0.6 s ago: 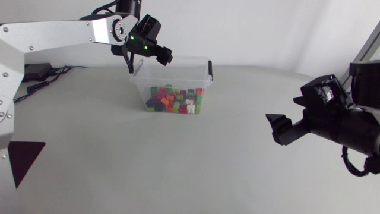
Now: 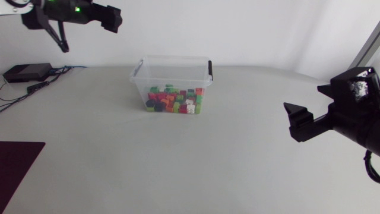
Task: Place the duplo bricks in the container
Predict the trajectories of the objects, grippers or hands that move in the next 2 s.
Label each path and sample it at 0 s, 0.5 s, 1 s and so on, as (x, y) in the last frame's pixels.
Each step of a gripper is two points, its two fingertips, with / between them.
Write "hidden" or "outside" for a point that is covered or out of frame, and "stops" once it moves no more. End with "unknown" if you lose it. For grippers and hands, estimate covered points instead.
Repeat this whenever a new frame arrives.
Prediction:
robot's left gripper: (98, 16)/(125, 26) (49, 41)/(85, 51) (25, 73)/(65, 82) (21, 103)/(62, 110) (34, 120)/(70, 124)
robot's right gripper: (280, 109)/(315, 92) (307, 116)/(349, 101) (321, 132)/(366, 120) (328, 137)/(374, 129) (310, 133)/(349, 129)

